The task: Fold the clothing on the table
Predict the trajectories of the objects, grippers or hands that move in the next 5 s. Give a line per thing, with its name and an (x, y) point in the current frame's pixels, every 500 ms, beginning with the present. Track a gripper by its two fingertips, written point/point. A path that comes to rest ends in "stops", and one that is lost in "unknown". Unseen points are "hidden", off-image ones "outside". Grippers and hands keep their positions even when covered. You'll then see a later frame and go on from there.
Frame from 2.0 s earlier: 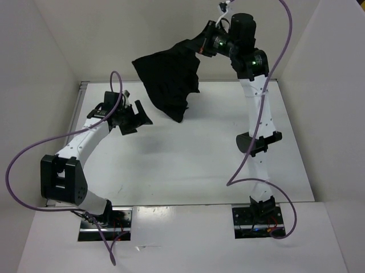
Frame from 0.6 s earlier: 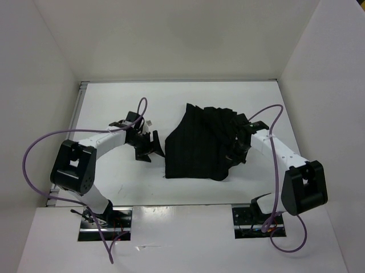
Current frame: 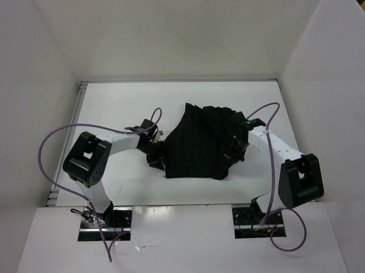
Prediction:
black pleated skirt: (201, 143) (201, 126) (190, 107) (184, 113) (194, 108) (190, 129) (185, 135) (187, 78) (188, 119) (190, 147) (193, 139)
robot's left gripper: (164, 169)/(170, 167) (171, 158)/(171, 158) (152, 71)/(152, 71) (142, 96)/(142, 96) (151, 78)/(151, 78) (137, 111)/(137, 111) (147, 111)/(147, 111) (141, 60)/(141, 60) (147, 164)/(147, 164) (148, 157)/(148, 157) (158, 128)/(158, 128)
robot's right gripper: (227, 165)/(227, 165) (229, 154)/(229, 154) (236, 77)/(236, 77) (234, 110)/(234, 110) (235, 87)/(235, 87) (240, 113)/(240, 113) (227, 112)/(227, 112) (231, 65)/(231, 65) (218, 165)/(218, 165) (227, 163)/(227, 163) (231, 148)/(231, 148)

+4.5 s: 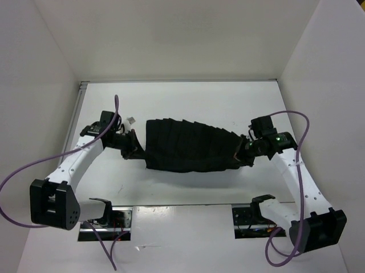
black pleated skirt: (190, 147) (193, 139) (195, 133) (196, 133) (196, 133) (197, 133) (199, 134) (199, 134) (196, 133) (186, 131) (183, 124)
robot's left gripper: (148, 157)/(148, 157) (158, 128)/(158, 128) (158, 119)/(166, 113) (142, 106)/(151, 99) (137, 135)/(149, 128) (141, 136)/(153, 129) (161, 139)/(161, 139) (162, 131)/(162, 131) (162, 131)/(162, 131) (181, 129)/(181, 129) (179, 129)/(179, 129)
robot's right gripper: (227, 163)/(227, 163) (231, 148)/(231, 148) (230, 123)/(233, 127) (230, 104)/(242, 114) (228, 125)/(240, 133) (225, 127)/(238, 135) (222, 128)/(234, 135) (203, 129)/(203, 129) (189, 142)/(189, 142) (164, 142)/(164, 142) (179, 124)/(182, 126)

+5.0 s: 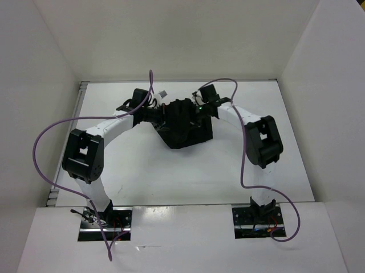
black pleated skirt: (183, 124) (186, 125) (177, 125) (179, 130) (180, 130) stops
robot's left gripper: (179, 129)/(179, 129) (178, 129)/(178, 129) (182, 120)/(182, 120) (188, 133)/(191, 132) (192, 131)/(202, 125) (152, 125)/(163, 117) (150, 128)/(161, 119) (151, 129)/(162, 121) (158, 126)/(160, 124) (157, 128)/(160, 126) (178, 113)/(179, 112)
robot's right gripper: (177, 126)/(180, 128) (209, 120)/(214, 124) (194, 135)/(198, 136) (191, 141)/(198, 144) (212, 122)/(219, 126) (185, 121)/(192, 123) (195, 127)/(195, 127) (218, 131)/(226, 134) (186, 113)/(186, 113) (165, 108)/(165, 108) (189, 79)/(189, 79)

